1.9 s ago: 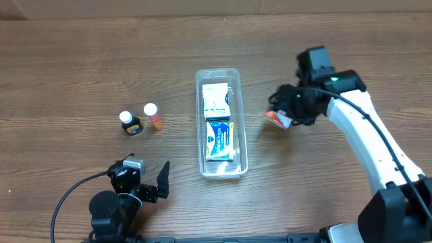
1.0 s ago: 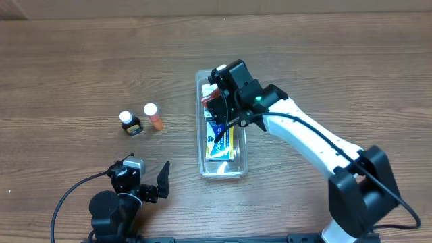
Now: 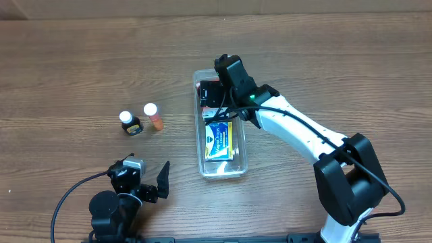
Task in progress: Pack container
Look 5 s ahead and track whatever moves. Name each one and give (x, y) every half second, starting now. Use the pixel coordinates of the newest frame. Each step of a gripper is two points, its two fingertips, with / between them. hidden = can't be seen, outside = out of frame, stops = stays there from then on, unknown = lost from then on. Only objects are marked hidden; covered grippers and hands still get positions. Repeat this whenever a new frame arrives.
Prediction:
dark bottle with white cap: (131, 124) (131, 124) (131, 124) (131, 124) (131, 124) (131, 124) (131, 124) (131, 124) (129, 132) (122, 92) hidden
left gripper: (133, 154)/(168, 161) (133, 154)/(168, 161) (126, 146)/(164, 153) (118, 146)/(157, 148) (67, 86)/(111, 88) (86, 110)/(123, 101) (99, 119)/(132, 110) (112, 120)/(132, 116) (115, 125)/(131, 121) (110, 91)/(128, 87) (160, 102)/(178, 104)
right gripper: (206, 106)/(205, 83) (244, 84)/(239, 58) (375, 101)/(336, 56) (394, 113)/(358, 63) stops

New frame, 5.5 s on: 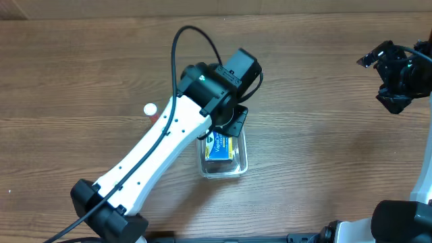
orange tube with white cap: (154, 117) (154, 117) (154, 117) (154, 117) (154, 117) (154, 117) (154, 117) (154, 117) (155, 118) (163, 112) hidden
left gripper: (220, 124)/(236, 133) (221, 139)/(237, 144) (222, 148)/(238, 152) (223, 155)/(239, 158) (217, 156)/(247, 159) (214, 126)/(248, 135) (139, 100)/(176, 96) (138, 112)/(168, 114) (142, 114)/(162, 115) (150, 109)/(166, 111) (179, 123)/(195, 127)

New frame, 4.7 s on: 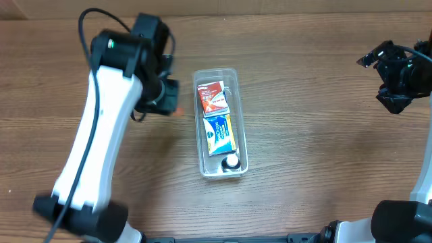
orange tube with white cap: (169, 107) hidden hidden hidden (216, 161) stops
left gripper: (155, 105)/(172, 107) (199, 139)/(215, 144) (208, 154)/(224, 159) (207, 159)/(226, 165) (178, 143)/(213, 151) (82, 123)/(129, 126) (86, 128)/(134, 130) (90, 133)/(140, 134) (100, 140)/(148, 142) (114, 147)/(156, 151) (124, 151)/(162, 157)

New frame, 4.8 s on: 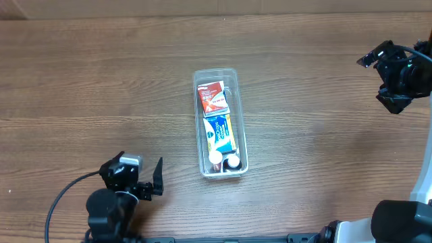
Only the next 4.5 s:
right gripper: (394, 113)/(358, 63) (394, 113)/(358, 63) (389, 104)/(352, 61) (383, 93)/(344, 60) (337, 106)/(353, 92) (312, 136)/(353, 132) (307, 154)/(344, 152) stops

